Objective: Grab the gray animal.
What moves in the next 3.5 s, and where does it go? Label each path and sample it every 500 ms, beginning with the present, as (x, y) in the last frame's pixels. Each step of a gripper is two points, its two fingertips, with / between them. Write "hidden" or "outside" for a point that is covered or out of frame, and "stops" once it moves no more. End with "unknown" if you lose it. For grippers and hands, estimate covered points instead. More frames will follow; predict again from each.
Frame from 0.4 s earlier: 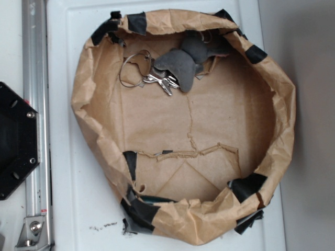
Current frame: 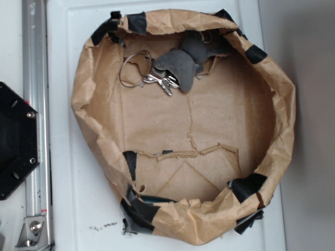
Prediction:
gray plush animal: (187, 61) hidden hidden (187, 61) (187, 61) (183, 59) (180, 61) (196, 114)
silver keys on ring: (150, 74) hidden hidden (150, 74) (150, 74) (150, 74) (147, 93) (139, 93)
robot's right gripper: outside (129, 72)/(153, 131) (186, 55)/(220, 96) (182, 26)/(214, 62) (180, 25)/(213, 61) (178, 31)/(206, 65) (181, 56)/(201, 84) (205, 110)/(216, 152)

